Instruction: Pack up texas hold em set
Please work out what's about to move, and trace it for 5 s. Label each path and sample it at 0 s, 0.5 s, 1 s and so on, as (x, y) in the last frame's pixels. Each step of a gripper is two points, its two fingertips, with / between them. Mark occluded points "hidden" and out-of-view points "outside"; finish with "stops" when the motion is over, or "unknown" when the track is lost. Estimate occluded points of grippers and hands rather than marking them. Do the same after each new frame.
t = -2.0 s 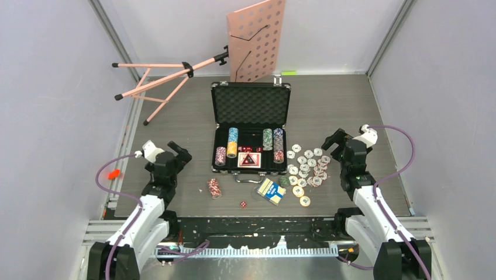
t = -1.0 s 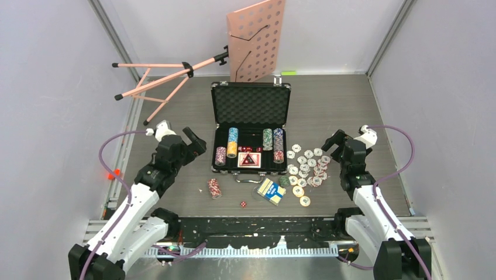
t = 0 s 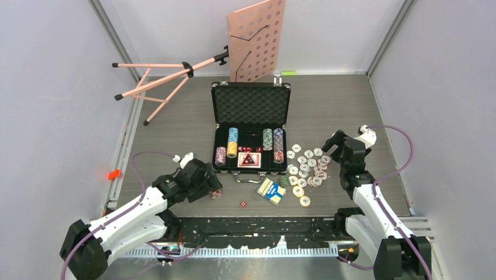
red chip stack: (215, 188) (214, 188) (213, 189) (215, 196) (215, 198) (215, 191) (216, 184) (217, 177) (216, 175) (217, 171) (218, 164)
left gripper: (211, 189)/(221, 186) (209, 189)/(218, 186) (206, 183)/(216, 180) (212, 182)/(224, 181) (209, 199)/(222, 197) (209, 192)/(222, 190) (210, 183)/(223, 183) (211, 176)/(223, 177) (209, 173)/(222, 174) (210, 169)/(223, 169) (211, 162)/(223, 162)

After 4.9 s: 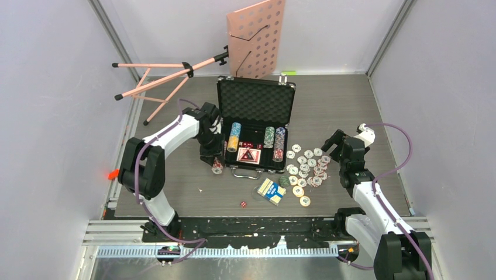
red chip stack: (218, 165) (216, 157) (216, 156) (215, 157) (214, 159) (212, 161) (212, 162) (213, 161) (213, 162) (214, 159) (218, 151)
left gripper: (211, 163)/(223, 163) (210, 155)/(223, 156) (209, 154)/(222, 155) (209, 155)/(221, 156) (208, 156)/(220, 157) (206, 159)/(218, 159) (206, 159)/(218, 159) (207, 159)/(219, 159) (207, 159)/(219, 159) (208, 157)/(221, 157) (212, 149)/(224, 149)

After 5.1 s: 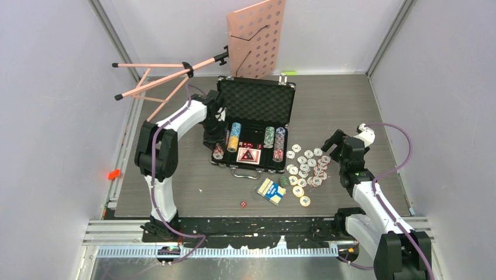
red chip stack: (219, 150) (221, 142) (222, 142) (225, 131) (226, 130) (226, 130) (225, 131) (222, 134) (219, 136) stops
left gripper: (212, 148)/(225, 148) (215, 140)/(227, 140) (215, 141)/(227, 141) (214, 141)/(227, 141) (212, 134)/(212, 159) (209, 136)/(211, 159) (207, 140)/(211, 160) (204, 143)/(209, 164) (201, 142)/(208, 166) stops
right gripper: (322, 149)/(332, 157) (322, 149)/(332, 157) (322, 149)/(332, 157) (322, 149)/(332, 157) (320, 149)/(330, 158) (303, 163)/(314, 168) (287, 175)/(299, 178) (280, 181)/(291, 182) stops

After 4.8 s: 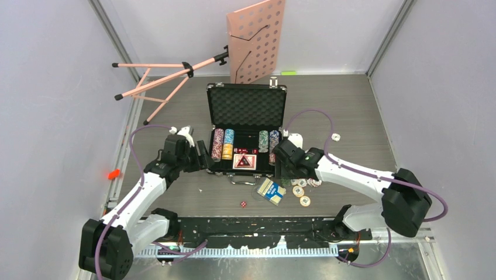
green chip stack: (286, 182) hidden hidden hidden hidden hidden hidden (215, 162) stops
left gripper: (201, 141)/(210, 167) (199, 145)/(210, 170) (195, 152)/(210, 173) (182, 155)/(199, 168) (172, 158)/(191, 166) (172, 158)/(191, 167) (174, 158)/(193, 168) (179, 157)/(197, 169) (186, 158)/(205, 172) (190, 158)/(208, 173) (191, 158)/(210, 173)
right gripper: (279, 179)/(291, 179) (280, 183)/(291, 184) (270, 168)/(281, 170) (222, 169)/(232, 170) (210, 165)/(221, 168) (210, 163)/(221, 166) (210, 160)/(225, 166) (238, 157)/(252, 160) (294, 171)/(306, 180) (297, 177)/(307, 185) (290, 185)/(301, 192)

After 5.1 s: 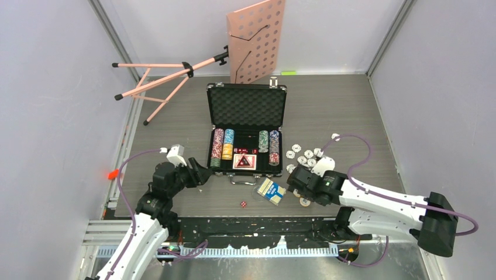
blue and yellow card deck: (271, 191) (271, 191) (271, 191) (273, 192) (266, 186) (258, 178) (249, 171) (247, 148) (246, 138) stops
left gripper: (191, 159)/(211, 173) (198, 158)/(218, 172) (205, 161)/(224, 178) stops
right gripper: (288, 187)/(298, 195) (271, 181)/(284, 192) (269, 192)/(284, 191) (264, 199)/(277, 190) (257, 194)/(270, 183) (251, 185)/(262, 175) (244, 177)/(254, 166) (243, 154)/(251, 143) (243, 143)/(250, 132) (241, 144)/(249, 132) (237, 142)/(248, 132)

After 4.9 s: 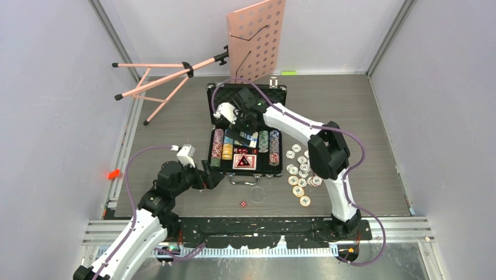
left gripper: (205, 161)/(224, 177) (205, 161)/(224, 177) (205, 161)/(224, 177) (205, 161)/(224, 177) (204, 161)/(224, 177) (203, 160)/(222, 176) (202, 159)/(220, 175) (181, 158)/(201, 165) stops
right gripper: (239, 143)/(250, 132) (230, 134)/(243, 133) (230, 136)/(243, 138) (233, 141)/(245, 144) (236, 152)/(247, 154) (238, 173)/(249, 173) (239, 194)/(251, 193) (236, 205)/(250, 202) (240, 210)/(250, 206) stops

